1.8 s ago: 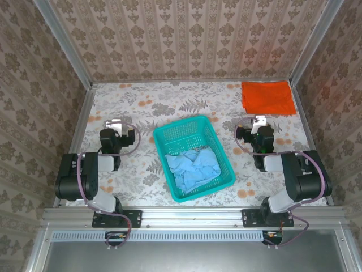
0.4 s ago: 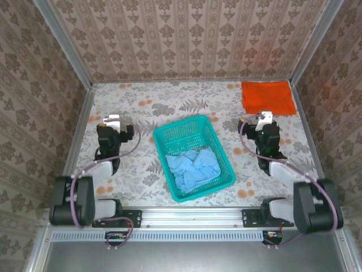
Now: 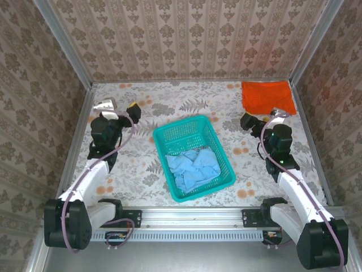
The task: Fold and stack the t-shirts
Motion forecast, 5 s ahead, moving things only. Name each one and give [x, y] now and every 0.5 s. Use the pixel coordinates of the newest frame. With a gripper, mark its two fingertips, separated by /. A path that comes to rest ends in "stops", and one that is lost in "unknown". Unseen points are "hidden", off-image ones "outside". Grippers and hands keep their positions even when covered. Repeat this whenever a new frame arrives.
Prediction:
light blue t-shirt: [194, 169] [194, 169] [194, 169] [192, 162] [170, 136] [109, 135] [106, 135] [117, 135] [163, 128] [196, 128] [200, 131]
teal plastic basket: [194, 158] [194, 158] [194, 158] [192, 155] [175, 142] [136, 116] [110, 107] stops
robot's left gripper: [116, 105]/[135, 103] [172, 114]/[190, 119] [186, 156]/[202, 164] [201, 158]/[201, 158] [161, 103]/[161, 103] [88, 99]/[88, 99] [81, 101]/[81, 101] [97, 96]/[97, 96] [160, 92]/[160, 92] [159, 109]/[178, 108] [129, 118]/[148, 121]
robot's right gripper: [246, 113]/[263, 118] [226, 134]/[238, 138] [223, 154]/[235, 155] [223, 158]/[230, 159] [209, 150]/[209, 150] [159, 121]/[160, 121] [134, 111]/[137, 113] [144, 99]/[159, 103] [203, 73]/[222, 75] [227, 98]/[250, 97] [210, 146]/[224, 149]

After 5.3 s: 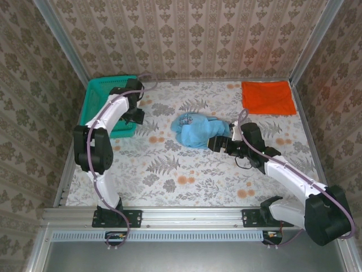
light blue t-shirt: [200, 131] [200, 131] [200, 131] [200, 131] [200, 131] [200, 129] [201, 125] [215, 147] [229, 155] [234, 157] [233, 156]
teal plastic basket: [109, 107] [99, 101] [95, 97] stops
robot's left gripper: [125, 119]/[138, 122] [120, 113]/[122, 114] [117, 106]/[119, 106] [128, 91]/[145, 96] [172, 136]/[187, 137] [189, 134]/[189, 134] [186, 120]/[187, 120] [169, 110]/[170, 111] [186, 127]/[195, 132] [205, 160]/[214, 163] [210, 151]/[210, 151]
robot's right gripper: [208, 143]/[222, 146] [211, 141]/[223, 144] [211, 139]/[223, 142] [216, 141]/[230, 145] [226, 135]/[237, 141] [219, 128]/[222, 129] [223, 114]/[224, 114] [236, 105]/[236, 105] [228, 104]/[228, 104] [249, 109]/[249, 109] [256, 113]/[257, 113]

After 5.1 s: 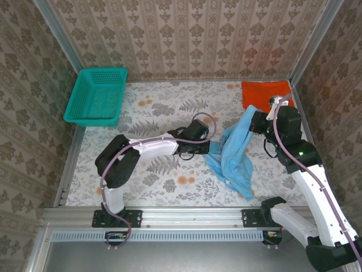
light blue t-shirt: [233, 155] [201, 122] [181, 139] [178, 138] [176, 138] [174, 138] [173, 138] [173, 138] [173, 138] [172, 136] [173, 128]
robot's left gripper: [207, 148]/[207, 148] [173, 104]/[173, 104] [145, 86]/[154, 85] [145, 122]/[160, 119] [138, 158]/[151, 153] [142, 161]/[143, 160] [132, 151]/[142, 144] [158, 173]/[170, 173] [164, 186]/[171, 188] [168, 174]/[168, 174] [149, 130]/[149, 130]
robot's right gripper: [256, 113]/[256, 114] [255, 109]/[255, 109] [231, 105]/[237, 106] [235, 119]/[249, 124] [228, 135]/[239, 140] [236, 128]/[247, 133] [228, 124]/[237, 130] [228, 127]/[238, 133] [229, 127]/[239, 133] [228, 129]/[234, 132] [228, 115]/[228, 115]

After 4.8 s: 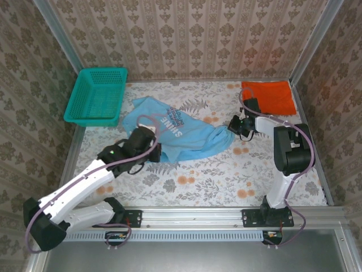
light blue t-shirt: [171, 134] [175, 118] [179, 103] [182, 102] [187, 130] [189, 142] [189, 142] [189, 142] [189, 142] [189, 142] [188, 138]
robot's left gripper: [159, 149]/[159, 149] [135, 118]/[135, 118] [129, 87]/[129, 87] [122, 73]/[122, 73] [118, 133]/[133, 135] [150, 127]/[162, 125] [153, 107]/[164, 103] [156, 96]/[166, 94] [161, 99]/[168, 98] [165, 98]/[165, 98] [156, 70]/[156, 70]
robot's right gripper: [229, 129]/[229, 129] [233, 91]/[233, 91] [225, 70]/[225, 70] [237, 66]/[237, 66] [236, 141]/[250, 145] [231, 129]/[241, 133] [223, 121]/[231, 125] [220, 120]/[228, 124] [219, 120]/[227, 123] [224, 121]/[232, 125] [228, 120]/[235, 125]

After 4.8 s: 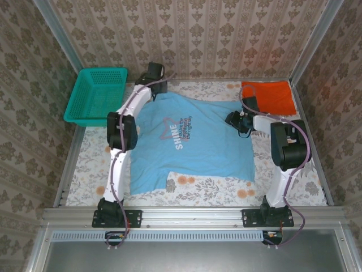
light blue t-shirt: [189, 141] [186, 134] stops
robot's left gripper: [160, 87]/[160, 87] [144, 67]/[161, 68] [147, 96]/[166, 94] [130, 167]/[145, 165] [125, 187]/[134, 181] [124, 196]/[131, 189] [124, 196]/[132, 189] [123, 196]/[132, 189] [123, 196]/[132, 189] [123, 196]/[132, 190] [126, 192]/[133, 187]
robot's right gripper: [228, 121]/[235, 126] [229, 119]/[237, 126] [245, 135]/[253, 142] [248, 161]/[256, 167] [242, 168]/[250, 175] [243, 176]/[248, 182] [244, 169]/[249, 174] [246, 167]/[250, 172] [245, 171]/[248, 176] [248, 173]/[248, 173] [248, 172]/[248, 173]

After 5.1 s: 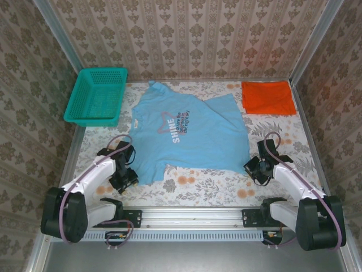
light blue t-shirt: [186, 134] [186, 134] [186, 134] [184, 141] [182, 147] [182, 146] [183, 139] [183, 136] [183, 136] [183, 136] [184, 139]
robot's left gripper: [125, 190]/[133, 186] [127, 187]/[132, 184] [129, 185]/[132, 184] [131, 181]/[131, 181] [125, 196]/[125, 196] [127, 175]/[127, 175] [135, 142]/[135, 142] [135, 129]/[138, 127] [133, 139]/[140, 136] [136, 165]/[141, 163] [127, 173]/[132, 169]
robot's right gripper: [248, 173]/[248, 173] [248, 173]/[248, 173] [248, 172]/[249, 172] [251, 170]/[251, 170] [249, 184]/[250, 184] [246, 168]/[247, 168] [244, 150]/[244, 151] [245, 148]/[248, 150] [244, 146]/[250, 151] [237, 162]/[239, 163] [239, 158]/[245, 166]

